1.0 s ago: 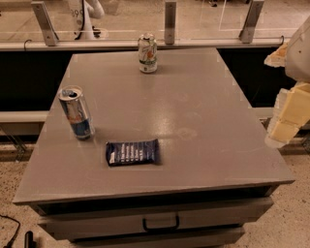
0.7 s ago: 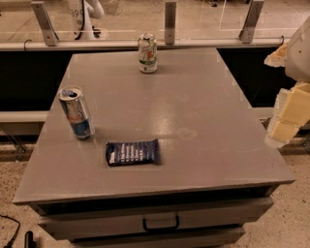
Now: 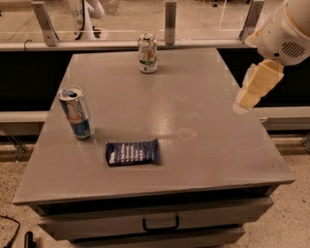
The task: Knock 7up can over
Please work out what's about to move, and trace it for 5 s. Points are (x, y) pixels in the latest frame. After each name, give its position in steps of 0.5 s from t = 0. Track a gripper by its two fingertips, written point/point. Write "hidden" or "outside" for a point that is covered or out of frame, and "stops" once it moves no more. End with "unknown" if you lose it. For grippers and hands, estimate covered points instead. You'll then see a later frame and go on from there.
white and green 7up can: (148, 53) (148, 53) (148, 53) (148, 53) (148, 53) (148, 53) (148, 53) (148, 53) (148, 53) (152, 53) (159, 55)
robot gripper with yellow fingers: (239, 109)/(239, 97) (204, 84)/(207, 73) (181, 73)/(184, 64) (163, 66)/(167, 58) (152, 64)/(156, 55) (141, 61)/(146, 52) (137, 57)/(142, 49) (136, 54)/(141, 46) (138, 51)/(141, 46) (142, 53)/(145, 48) (149, 58)/(151, 52)

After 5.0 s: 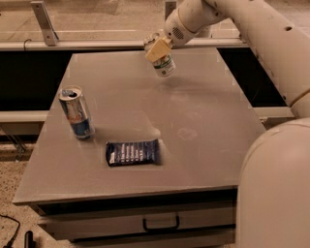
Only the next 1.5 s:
white and green 7up can: (159, 55) (167, 62) (171, 68) (173, 71)
robot gripper with yellow fingers: (149, 58)/(151, 52) (157, 68)/(158, 60) (162, 75)/(163, 66) (164, 78)/(165, 70)

